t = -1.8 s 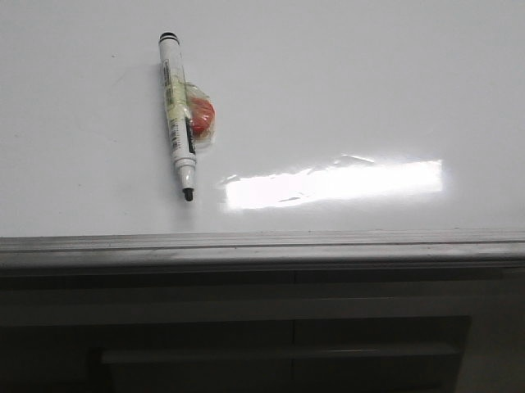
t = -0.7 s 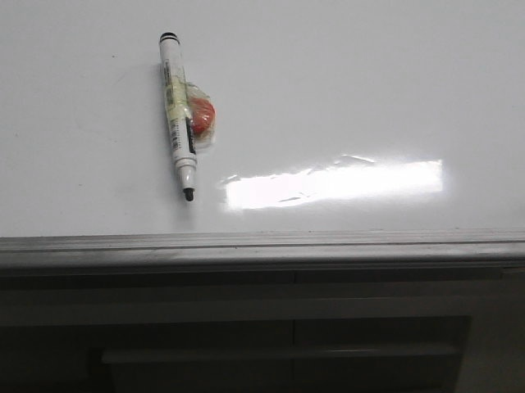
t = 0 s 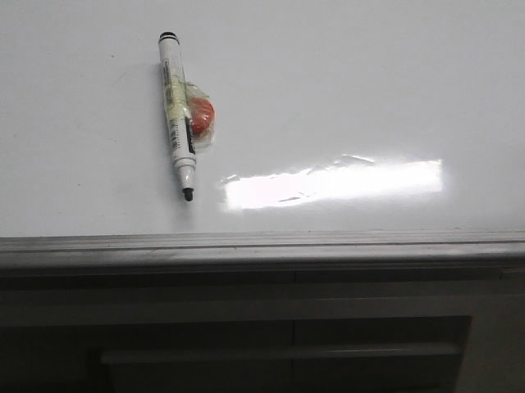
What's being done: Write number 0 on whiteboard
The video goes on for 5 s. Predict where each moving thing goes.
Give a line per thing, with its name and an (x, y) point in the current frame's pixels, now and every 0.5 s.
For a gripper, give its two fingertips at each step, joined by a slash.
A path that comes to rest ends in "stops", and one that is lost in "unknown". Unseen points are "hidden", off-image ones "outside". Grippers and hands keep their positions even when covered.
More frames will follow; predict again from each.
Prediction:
white marker with taped red magnet: (180, 115) (180, 115) (180, 115) (190, 115) (210, 97) (239, 19) (217, 5) (213, 6) (261, 6) (344, 3) (391, 2)
left gripper: outside outside (146, 93)/(90, 115) (181, 127)/(138, 143) (222, 149)/(192, 153) (223, 91)/(201, 74) (180, 79)/(166, 57) (175, 80)/(162, 59) outside outside outside
right gripper: outside outside outside outside outside outside (243, 47)/(215, 4) (214, 38)/(209, 8) outside outside outside

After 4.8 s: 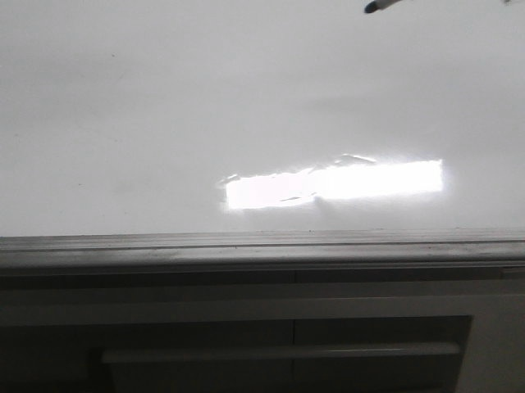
white marker with taped red magnet: (394, 2) (388, 3) (375, 11) (354, 32) (373, 21) (392, 11) (380, 4) (336, 10) (324, 14) hidden hidden
right gripper: outside outside (371, 22)/(382, 11) (338, 49)/(354, 34) (365, 34)/(377, 21) (392, 20)/(399, 9) (384, 9)/(393, 1) (331, 22)/(345, 9) (315, 27)/(330, 14) outside outside

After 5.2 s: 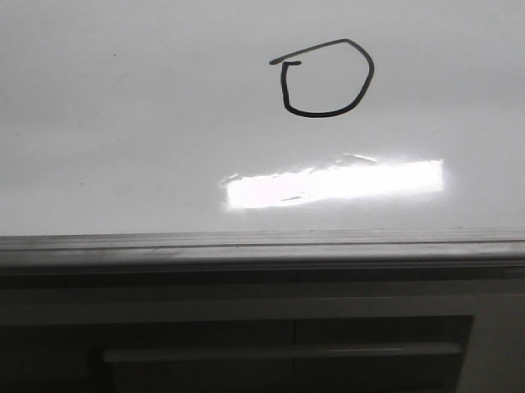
white marker with taped red magnet: hidden hidden hidden (74, 4) (162, 74) (172, 78) (177, 81) stops
left gripper: outside outside outside outside (183, 103)/(146, 108) (193, 99)/(156, 107) (197, 72)/(145, 90) (193, 34)/(120, 66) outside outside outside

